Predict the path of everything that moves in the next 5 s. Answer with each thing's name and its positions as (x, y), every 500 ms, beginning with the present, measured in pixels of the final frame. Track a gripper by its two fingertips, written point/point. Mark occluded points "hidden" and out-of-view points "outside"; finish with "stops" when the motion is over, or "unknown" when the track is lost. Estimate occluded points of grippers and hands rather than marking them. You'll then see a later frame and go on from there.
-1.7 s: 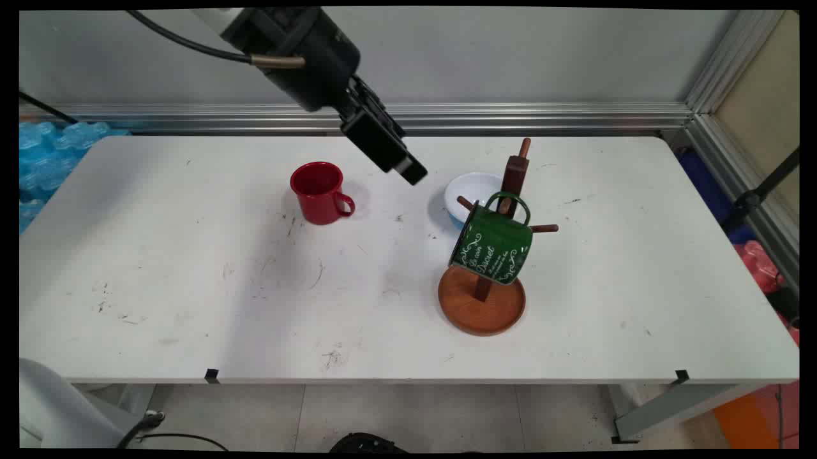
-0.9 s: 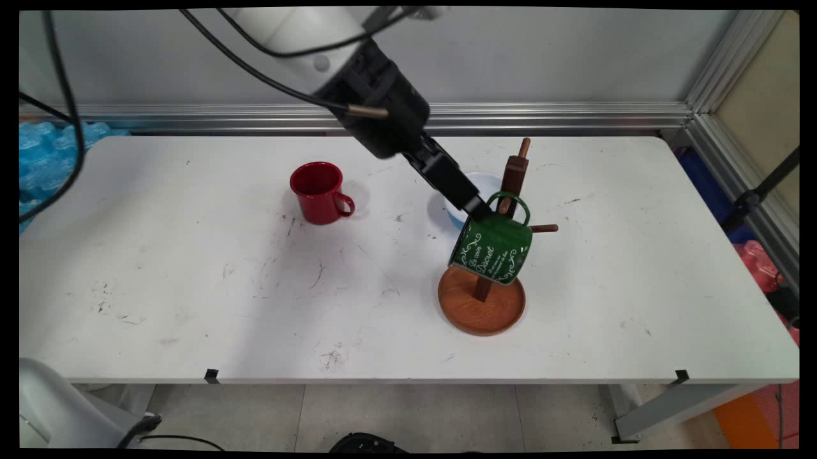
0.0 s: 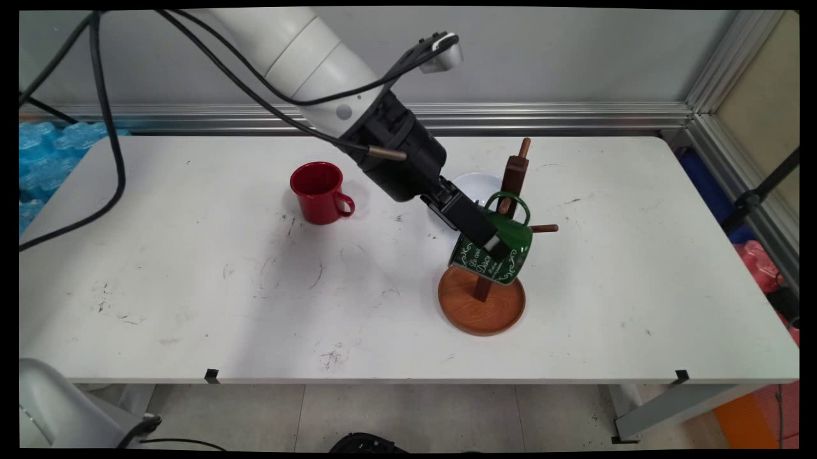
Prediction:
green mug with white lettering: (493, 242) (493, 242) (493, 242) (493, 238) (493, 233) (492, 238) (499, 236) (493, 235) (485, 234) (432, 214) (366, 189)
black robot gripper: (506, 255)/(483, 235) (509, 266)/(485, 244) (509, 271)/(486, 249) (504, 263)/(488, 248) (499, 256)/(489, 246) (498, 262)/(487, 251) (507, 261)/(495, 250) (500, 263)/(489, 251) (491, 264)/(480, 251) (437, 244)/(430, 231) (369, 218)/(369, 204)

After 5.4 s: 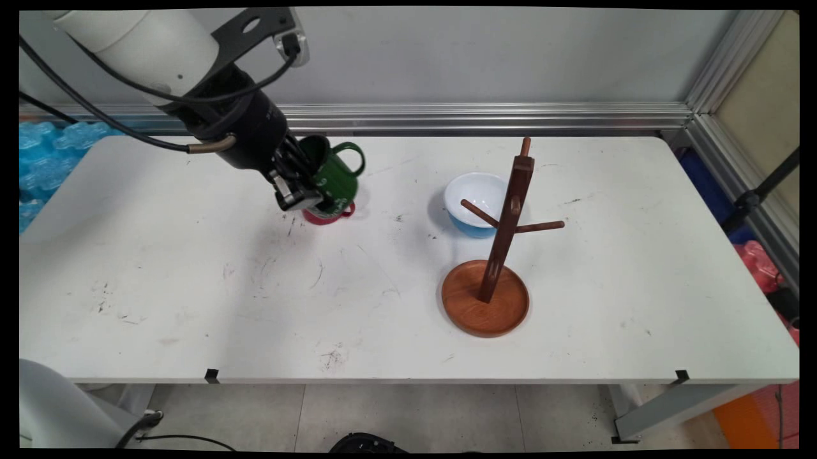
green mug with white lettering: (325, 176) (300, 176) (287, 189) (278, 207) (277, 219) (276, 231) (276, 242) (281, 243) (286, 244) stops
black robot gripper: (322, 203)/(332, 189) (294, 202)/(308, 188) (278, 214)/(295, 201) (268, 231)/(285, 218) (265, 242)/(283, 229) (263, 252)/(282, 240) (262, 263)/(281, 251) (266, 262)/(286, 252) (269, 261)/(291, 252) (270, 261)/(297, 251) (266, 265)/(305, 247)

